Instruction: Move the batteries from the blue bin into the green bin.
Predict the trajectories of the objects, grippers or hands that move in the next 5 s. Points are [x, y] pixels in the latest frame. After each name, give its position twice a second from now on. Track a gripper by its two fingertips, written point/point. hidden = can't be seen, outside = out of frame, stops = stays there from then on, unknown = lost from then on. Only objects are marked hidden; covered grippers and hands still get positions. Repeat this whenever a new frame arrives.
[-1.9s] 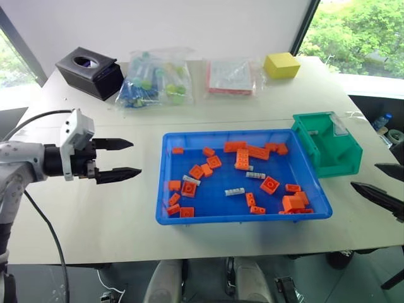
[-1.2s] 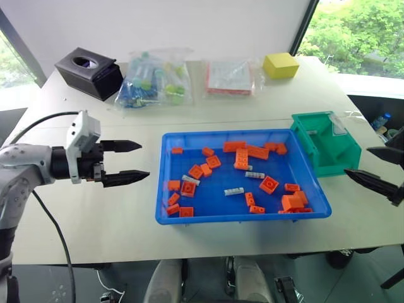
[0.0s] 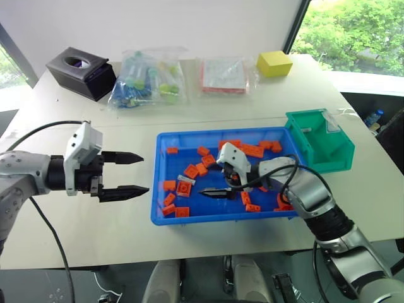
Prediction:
grey battery: [187, 181] [186, 181] [185, 180] [185, 172] [184, 167] [184, 166] [191, 162] [241, 137] [294, 132] [310, 143] hidden
square orange brick: [192, 172] [189, 172] [188, 171] [186, 164] [185, 159] [184, 158] [178, 158] [180, 158] [182, 158] stops
small orange brick: [201, 169] [199, 170] [198, 166] [197, 163] [197, 160] [195, 155] [189, 153] [191, 153] [193, 153] stops
left gripper: [144, 159]/[150, 189] [145, 155]/[150, 186] [145, 148]/[151, 179] [146, 145]/[153, 175] [147, 142]/[154, 173] [148, 142]/[155, 173] [149, 144]/[154, 175] [151, 147]/[156, 178] [154, 148]/[158, 179] [156, 145]/[160, 175] [158, 147]/[163, 177]
right gripper: [206, 167]/[198, 192] [203, 176]/[196, 201] [195, 173]/[190, 193] [195, 171]/[189, 190] [196, 167]/[189, 187] [198, 161]/[189, 179] [198, 156]/[191, 172] [246, 136]/[241, 145] [297, 134]/[294, 138] [328, 123]/[314, 138] [253, 145]/[249, 174]

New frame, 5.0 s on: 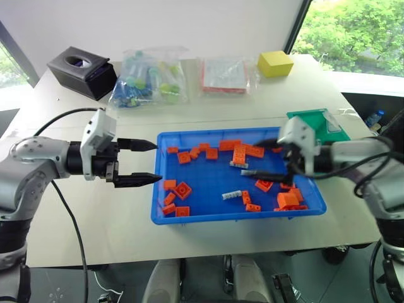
grey battery: hidden hidden hidden [319, 145] [316, 145] [317, 145] [318, 145] [319, 145] hidden hidden [311, 141]
grey battery: [232, 195] [234, 178] [236, 161] [289, 123] [318, 155] hidden hidden [320, 158] hidden hidden hidden
grey battery: [251, 173] [251, 173] [251, 173] [251, 173] [249, 172] [250, 173] [249, 173] [279, 135] hidden hidden hidden
square orange brick: [264, 183] [264, 183] [264, 183] [264, 183] [263, 182] [264, 183] [269, 182] [276, 185] [277, 186] [277, 186] [273, 185]
left gripper: [158, 147]/[163, 177] [160, 145]/[164, 176] [161, 144]/[166, 174] [162, 143]/[167, 174] [167, 141]/[170, 172] [168, 142]/[171, 173] [166, 141]/[170, 172] [165, 140]/[170, 172] [166, 139]/[171, 171] stops
right gripper: [253, 145]/[249, 174] [246, 146]/[242, 166] [238, 148]/[236, 159] [284, 123]/[283, 127] [326, 122]/[310, 136] [274, 149]/[264, 168] [249, 166]/[247, 178] [275, 134]/[273, 140] [262, 131]/[259, 136] [236, 139]/[233, 143] [228, 143]/[225, 147]

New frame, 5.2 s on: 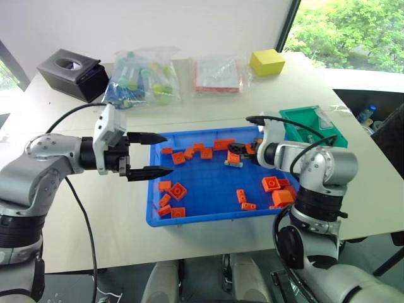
grey battery: [311, 141] [312, 141] [312, 141] hidden [312, 141] [312, 142] [313, 142] [314, 143] [318, 144] stops
grey battery: [234, 163] [234, 165] [235, 175] [234, 197] [233, 197] [231, 197] [229, 196] [227, 195] [273, 140] hidden hidden
long orange brick: [234, 153] [234, 155] [229, 161] [229, 160] [227, 160] [227, 160] [227, 160] [228, 160] [232, 160] stops
small orange brick: [241, 196] [242, 196] [242, 198] [244, 205] [243, 205] [243, 205] [244, 206] [245, 207] [248, 207] stops
right gripper: [230, 144]/[227, 148] [223, 145]/[221, 150] [226, 149]/[224, 154] [229, 146]/[228, 154] [244, 161]/[245, 184] [233, 172]/[240, 192] [221, 183]/[235, 200] [221, 194]/[228, 202] [270, 138]/[270, 144] [321, 118]/[311, 127] [347, 136]/[328, 151]

